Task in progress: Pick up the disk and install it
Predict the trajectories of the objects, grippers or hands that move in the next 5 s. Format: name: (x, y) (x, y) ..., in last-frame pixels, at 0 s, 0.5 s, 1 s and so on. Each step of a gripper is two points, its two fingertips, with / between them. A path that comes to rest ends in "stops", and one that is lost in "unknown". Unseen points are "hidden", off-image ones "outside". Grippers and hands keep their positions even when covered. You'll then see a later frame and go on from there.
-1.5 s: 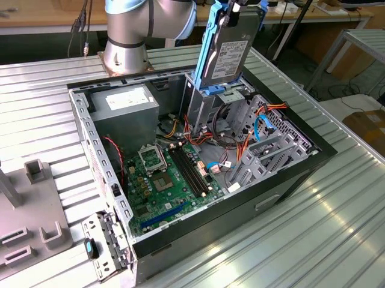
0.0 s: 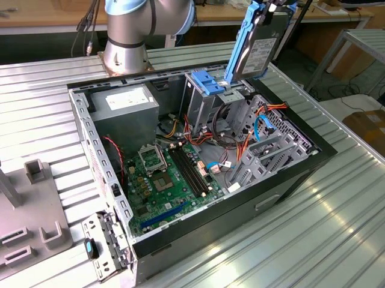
hard disk in blue caddy: (259, 42) (266, 47) (274, 53) (281, 62) (289, 70) (296, 79) (302, 87) (303, 95) (299, 103) (297, 109) (294, 111)
gripper: (254, 15)/(263, 22) (260, 15)/(269, 23) (270, 24)/(281, 31) (281, 33)/(292, 42) (289, 41)/(301, 50) (298, 50)/(310, 60) (306, 59)/(318, 69) (305, 66)/(318, 77) (300, 77)/(313, 89) (297, 84)/(310, 95) (296, 86)/(308, 97)

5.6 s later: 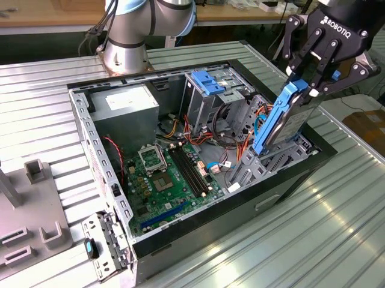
hard disk in blue caddy: (290, 115) (288, 116) (287, 116) (287, 116) (287, 116) (288, 116) (287, 116) (285, 116) (284, 118) (281, 124) (278, 130)
gripper: (290, 89)/(302, 100) (289, 91)/(300, 102) (288, 91)/(299, 102) (288, 91)/(299, 102) (287, 92)/(298, 103) (288, 91)/(299, 102) (288, 91)/(299, 102) (286, 91)/(297, 102) (284, 94)/(295, 105) (282, 98)/(293, 109) (278, 109)/(289, 119)

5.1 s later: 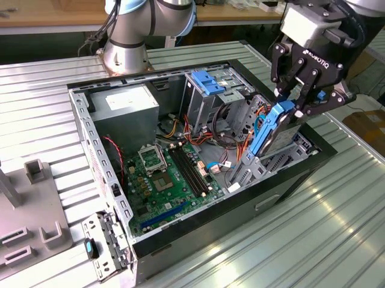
hard disk in blue caddy: (277, 131) (275, 136) (273, 141) (271, 143) (269, 146) (268, 148) (266, 151) (263, 157) (261, 160) stops
gripper: (278, 110)/(288, 121) (276, 116)/(286, 127) (274, 121)/(284, 132) (270, 129)/(280, 139) (270, 128)/(281, 141) (269, 128)/(282, 141) (272, 125)/(284, 139) stops

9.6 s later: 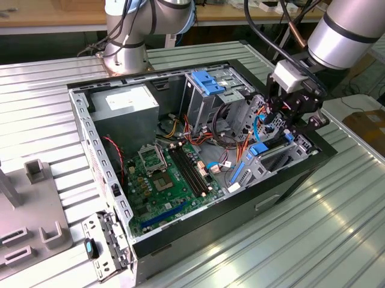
gripper: (270, 123)/(280, 135) (269, 121)/(279, 133) (269, 120)/(279, 133) (270, 122)/(277, 131) (273, 125)/(274, 128) (273, 126)/(275, 128) (277, 131)/(279, 133) stops

